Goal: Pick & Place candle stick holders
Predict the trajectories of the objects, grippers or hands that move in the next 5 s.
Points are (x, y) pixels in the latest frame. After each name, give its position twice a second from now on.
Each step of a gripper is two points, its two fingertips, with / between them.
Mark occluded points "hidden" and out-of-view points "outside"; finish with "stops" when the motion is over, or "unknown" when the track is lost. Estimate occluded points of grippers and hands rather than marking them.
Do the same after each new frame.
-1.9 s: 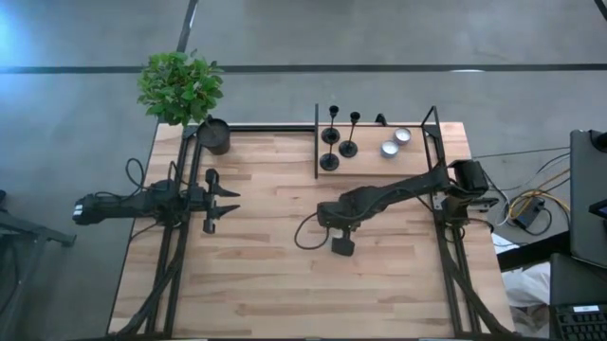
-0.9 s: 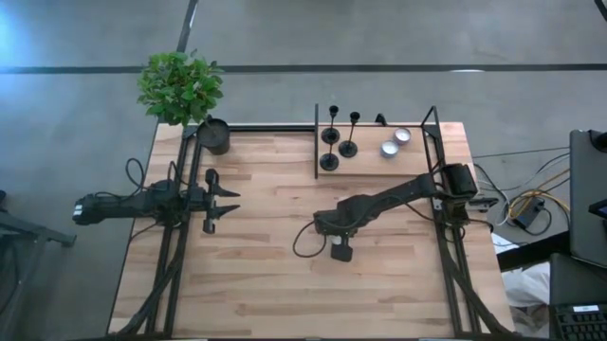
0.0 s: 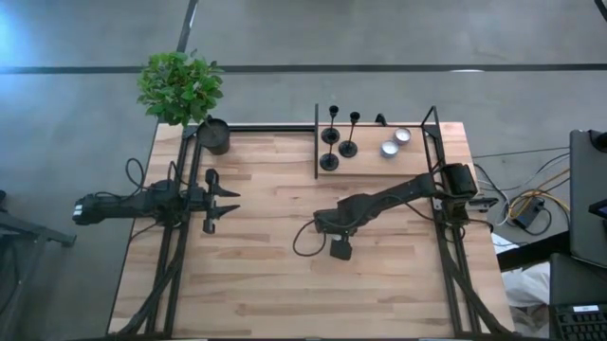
silver tealight candle holder: (340, 235) (341, 233) (352, 225) (375, 211) (398, 189) (407, 174) (409, 170) (409, 166) (409, 163) hidden hidden
robot's right gripper: (338, 246)/(341, 231) (338, 244)/(341, 228) (344, 237)/(350, 221) (366, 225)/(375, 212) (387, 204)/(398, 194) (397, 191)/(409, 182) (400, 187)/(411, 177) (396, 180)/(404, 168) (398, 173)/(406, 161) (398, 167)/(408, 155) (398, 167)/(408, 156)

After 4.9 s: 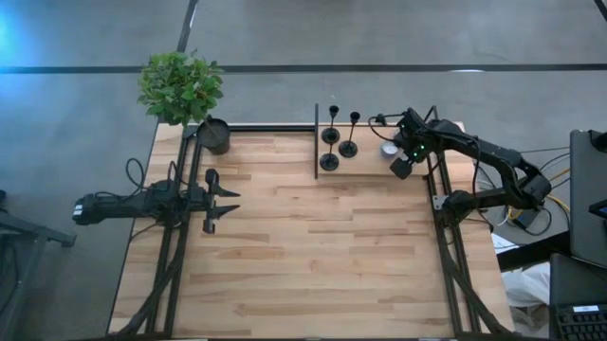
robot's right gripper: (399, 167)/(409, 157) (399, 167)/(409, 157) (396, 168)/(407, 159) (396, 167)/(408, 158) (395, 168)/(409, 157) (395, 166)/(409, 156) (394, 162)/(409, 152) (392, 157)/(407, 147) (390, 158)/(404, 146) (390, 153)/(402, 142) (380, 137)/(392, 128)

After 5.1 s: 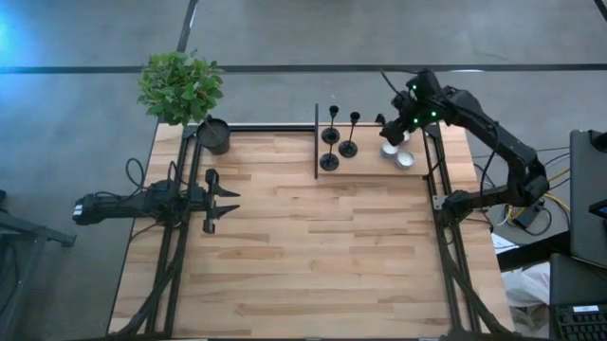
robot's right gripper: (380, 135)/(391, 126) (384, 139)/(394, 129) (387, 159)/(395, 149) (383, 170)/(386, 166) (384, 201)/(384, 201) stops

